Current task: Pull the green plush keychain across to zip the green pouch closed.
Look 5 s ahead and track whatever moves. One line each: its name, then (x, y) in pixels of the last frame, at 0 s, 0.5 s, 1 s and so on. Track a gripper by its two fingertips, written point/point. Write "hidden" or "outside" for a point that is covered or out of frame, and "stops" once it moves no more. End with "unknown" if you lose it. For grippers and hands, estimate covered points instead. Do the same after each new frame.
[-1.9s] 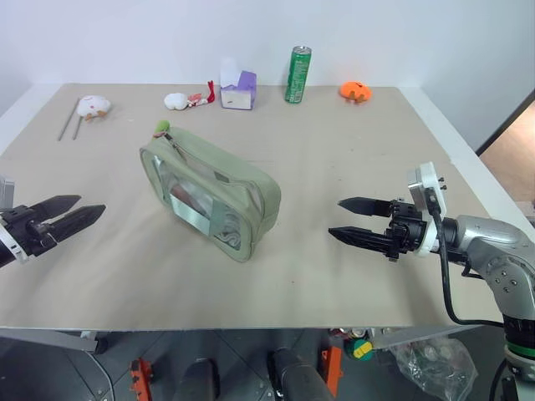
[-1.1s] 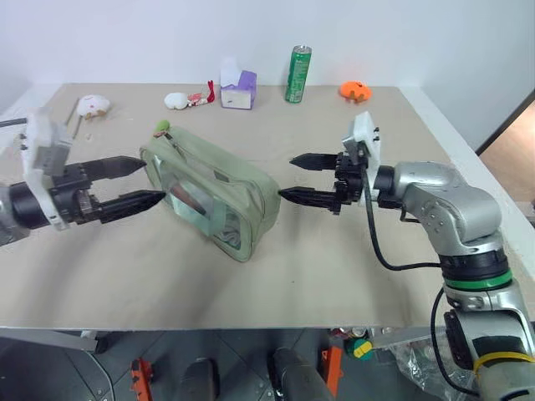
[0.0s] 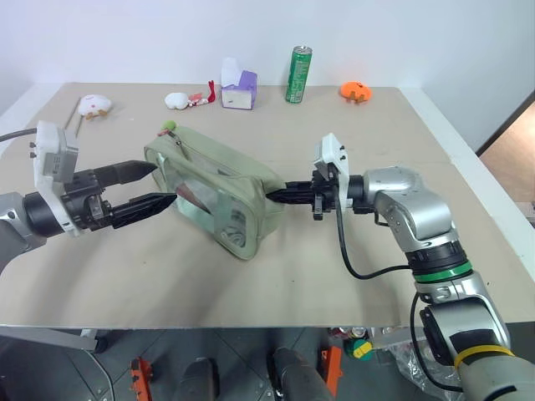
green zippered pouch: (216, 192) (236, 187) (247, 186) (251, 187) (252, 187) (252, 187) (251, 187) (250, 188) (256, 192) (263, 208) (251, 214)
green plush ring keychain: (168, 133) (174, 144) (186, 145) (191, 145) (191, 145) (191, 145) (190, 145) (188, 146) (188, 151) (194, 166) (180, 179)
left gripper: (158, 166)/(177, 195) (145, 172)/(165, 195) (142, 174)/(162, 195) (143, 170)/(162, 191) (143, 169)/(163, 189) (144, 170)/(164, 189) (145, 170)/(164, 188) (144, 170)/(164, 188) (132, 169)/(152, 184) (117, 169)/(136, 179) (116, 168)/(134, 177)
right gripper: (270, 190)/(265, 195) (297, 173)/(292, 179) (309, 177)/(306, 183) (312, 175)/(308, 191) (308, 166)/(304, 194) (298, 158)/(297, 192) (289, 170)/(288, 202) (291, 181)/(285, 200) (303, 185)/(293, 198) (316, 194)/(303, 211) (300, 192)/(288, 208)

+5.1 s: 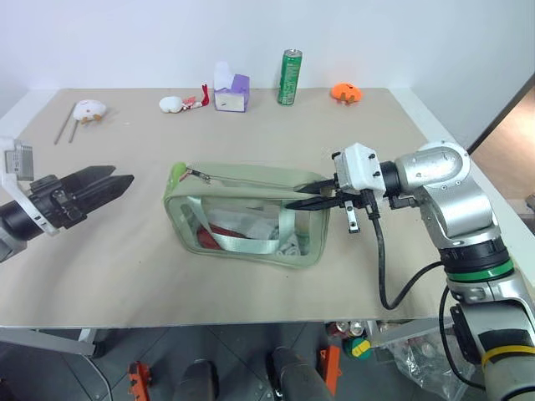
green zippered pouch: (248, 214) (248, 207) (254, 213) (254, 213) (254, 213) (254, 213) (254, 213) (254, 213) (254, 213) (256, 212) (260, 210)
green plush ring keychain: (176, 182) (171, 186) (176, 184) (176, 179) (176, 175) (233, 167) (233, 172) (231, 174) (231, 174) (232, 173) (235, 171)
left gripper: (116, 168)/(135, 176) (121, 167)/(139, 176) (142, 184)/(158, 192) (156, 177)/(166, 183) (170, 170)/(174, 173) (226, 154)/(229, 157) (217, 149)/(235, 170) (163, 155)/(179, 172) (178, 194)/(194, 215) (185, 204)/(199, 218) (191, 206)/(199, 214)
right gripper: (295, 190)/(284, 206) (297, 192)/(289, 204) (306, 199)/(297, 211) (306, 200)/(297, 212) (306, 200)/(297, 212) (305, 199)/(296, 211) (305, 200)/(296, 211) (304, 200)/(295, 211) (304, 200)/(295, 211) (314, 196)/(305, 214) (330, 189)/(322, 219)

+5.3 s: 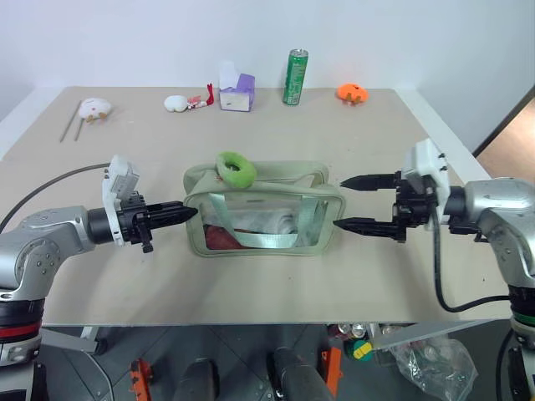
green plush ring keychain: (237, 170) (237, 170) (237, 170) (237, 170) (238, 171) (239, 170) (285, 194) (330, 217) (344, 244) (349, 231) (354, 233)
left gripper: (194, 207)/(199, 211) (196, 206)/(201, 210) (196, 205)/(202, 209) (196, 205)/(202, 208) (198, 206)/(203, 209) (199, 207)/(204, 211) (200, 209)/(205, 212) (202, 210)/(207, 214) (200, 210)/(207, 215) (191, 200)/(204, 212) (181, 198)/(195, 212)
right gripper: (339, 185)/(333, 222) (294, 170)/(293, 215) (250, 166)/(253, 215) (240, 162)/(244, 211) (237, 162)/(240, 203) (233, 167)/(234, 188) (280, 193)/(281, 209) (328, 219)/(328, 230) (342, 242)/(343, 253) (353, 224)/(350, 250) (362, 210)/(354, 241)

